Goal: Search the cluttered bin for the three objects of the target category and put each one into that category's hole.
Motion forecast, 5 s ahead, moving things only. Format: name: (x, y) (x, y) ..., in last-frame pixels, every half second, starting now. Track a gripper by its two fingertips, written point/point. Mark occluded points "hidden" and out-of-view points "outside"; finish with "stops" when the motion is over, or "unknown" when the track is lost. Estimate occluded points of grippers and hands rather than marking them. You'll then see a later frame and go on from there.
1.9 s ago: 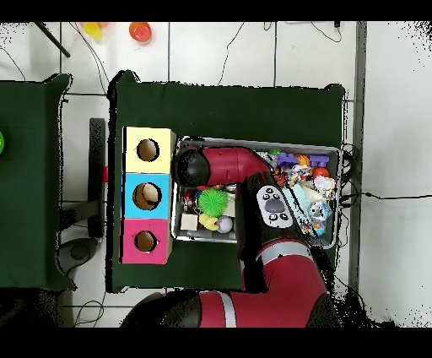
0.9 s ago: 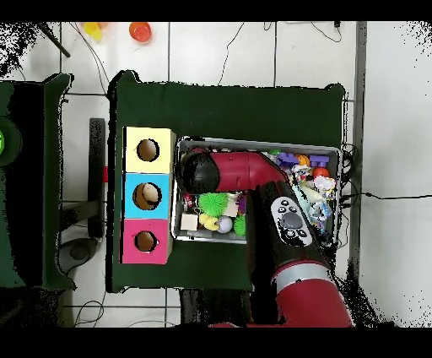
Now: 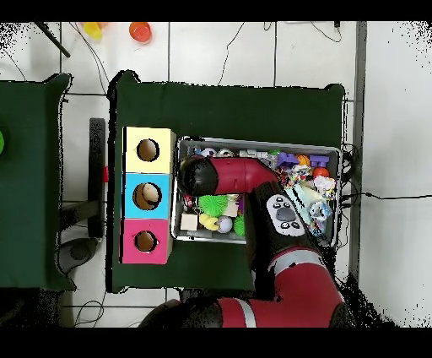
small blue and white toy figure: (196, 156) (196, 156) (194, 155) hidden hidden hidden (180, 155) (163, 160) (149, 166) (153, 179) (157, 188)
gripper: (193, 162)/(205, 160) (192, 165)/(204, 163) (189, 160)/(201, 158) (190, 158)/(198, 157) (191, 158)/(197, 157) (189, 159)/(195, 158) (178, 159)/(184, 158) (163, 169)/(170, 167) (146, 178)/(154, 177) (151, 191)/(159, 189) (158, 198)/(166, 197)

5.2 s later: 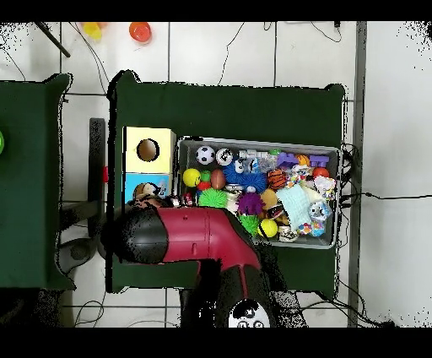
small blue and white toy figure: (158, 190) (156, 197) (151, 202) (144, 205) (144, 193) (150, 186) (151, 185) (150, 191) hidden hidden hidden
gripper: (159, 200)/(166, 199) (155, 208)/(162, 206) (148, 214)/(155, 213) (139, 214)/(146, 213) (141, 198)/(148, 197) (145, 194)/(152, 193) (145, 193)/(151, 193) (141, 191)/(156, 190) (144, 190)/(158, 188) (140, 190)/(155, 189) (155, 182)/(171, 181)

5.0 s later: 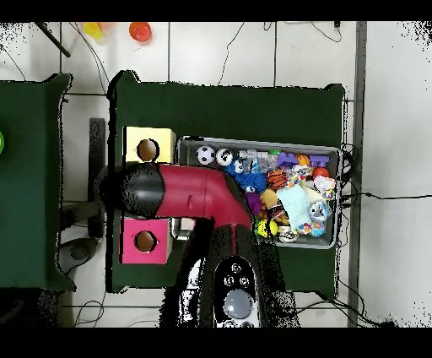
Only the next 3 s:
gripper: (155, 182)/(171, 181) (207, 159)/(223, 160) (244, 145)/(260, 146) (251, 143)/(266, 144) (244, 147)/(258, 147) (242, 141)/(256, 141) (247, 135)/(260, 135)

